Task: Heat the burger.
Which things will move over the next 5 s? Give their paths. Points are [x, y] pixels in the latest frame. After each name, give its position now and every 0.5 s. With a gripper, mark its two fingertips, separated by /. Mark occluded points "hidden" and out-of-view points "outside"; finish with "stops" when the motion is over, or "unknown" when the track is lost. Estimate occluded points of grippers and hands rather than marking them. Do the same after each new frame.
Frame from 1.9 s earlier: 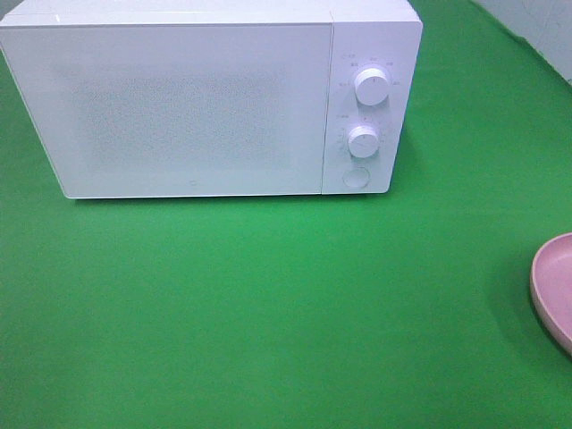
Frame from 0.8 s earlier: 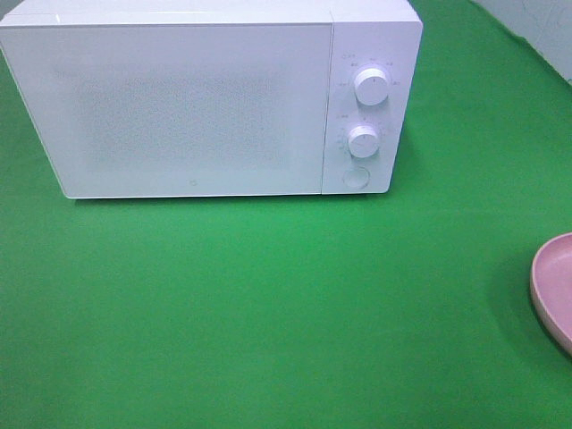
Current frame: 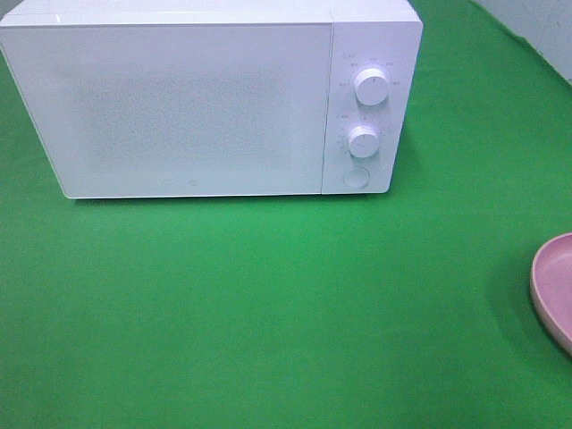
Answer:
black robot gripper: outside outside outside [497, 108]/[504, 100] [441, 146]/[447, 142] [395, 176]/[401, 174] [379, 181]/[386, 179] [395, 202]/[397, 197] [407, 196]/[407, 189] [390, 206]/[390, 199] [367, 196]/[367, 190]

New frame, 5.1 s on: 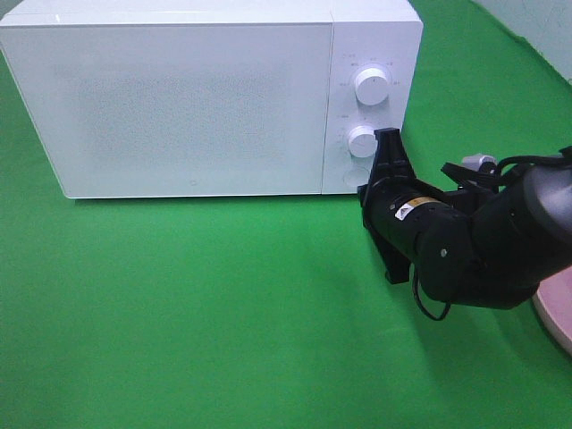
white microwave door: [181, 111] [181, 111] [181, 111] [181, 111] [180, 112] [163, 129] [122, 166] [81, 204] stops
black robot gripper: [363, 194]/[363, 188] [358, 186]/[358, 180] [353, 181]/[353, 174] [350, 180]/[350, 173] [351, 179]/[351, 173] [352, 178]/[352, 172] [353, 178]/[353, 172] [353, 179]/[353, 173] [352, 166]/[352, 160] [350, 212]/[349, 206] [356, 246]/[358, 241]

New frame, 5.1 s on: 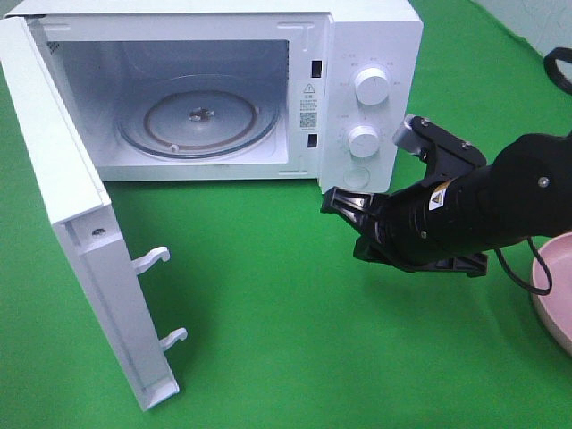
black robot gripper: [357, 253]/[360, 248] [412, 312]/[418, 309] [466, 297]/[473, 294] [518, 268]/[544, 260] [533, 265]/[570, 253] [525, 283]/[570, 270] [521, 319]/[570, 302] [514, 332]/[569, 310] [521, 337]/[562, 319] [540, 333]/[552, 324] [541, 332]/[552, 324]

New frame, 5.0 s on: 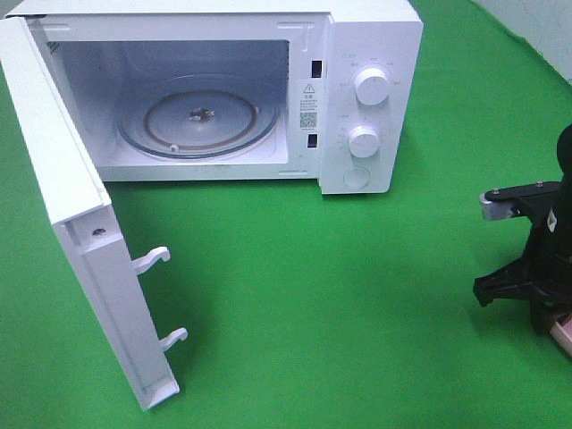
pink plate: [570, 300] [570, 298] [570, 296] hidden hidden hidden [564, 241] [544, 237] [496, 237] [420, 245] [367, 246]
burger: hidden hidden hidden hidden hidden hidden hidden hidden [503, 191] [411, 190] [348, 189]
black robot gripper: [541, 332]/[552, 324] [546, 338]/[557, 327] [557, 333]/[564, 322] [570, 321]/[570, 310] [570, 315]/[570, 304] [570, 313]/[570, 301] [565, 311]/[566, 298] [549, 308]/[550, 294] [516, 307]/[518, 293] [468, 308]/[469, 293] [435, 305]/[436, 290]

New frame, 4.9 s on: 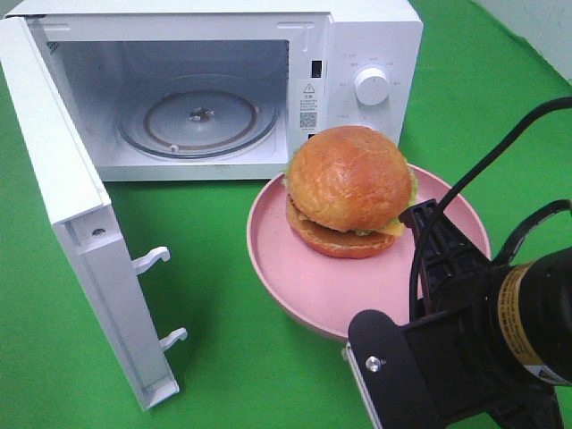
pink plate: [368, 249] [362, 232] [360, 237] [358, 235] [328, 214] [277, 192] [237, 181] [221, 167] [214, 155] [208, 135] [198, 110]
burger: [349, 191] [340, 179] [333, 190] [333, 188] [307, 169] [260, 148] [220, 139] [204, 128] [196, 119] [195, 99] [186, 78]
black robot gripper: [435, 308]/[436, 293] [433, 290]/[435, 275] [440, 285]/[442, 271] [443, 275]/[445, 262] [407, 251]/[409, 239] [345, 229]/[347, 217] [292, 218]/[294, 205] [263, 202]/[265, 191] [247, 187]/[249, 177] [228, 167]/[229, 157] [211, 142]/[212, 133]

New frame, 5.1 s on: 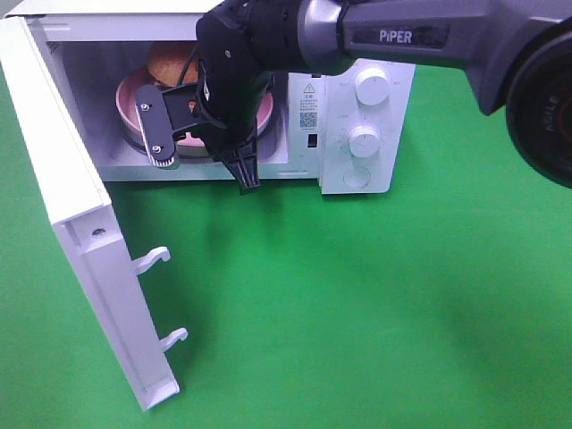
pink plate: [195, 105] [188, 103] [192, 123] stops
burger: [184, 73] [179, 72] [186, 89] stops
black robot gripper: [207, 137]/[208, 128] [200, 133]/[201, 124] [202, 149]/[203, 135] [203, 152]/[203, 123] [208, 154]/[206, 121] [239, 182]/[229, 136] [273, 192]/[266, 139] [312, 209]/[319, 181] [436, 253]/[451, 217] [520, 256]/[536, 246] outside

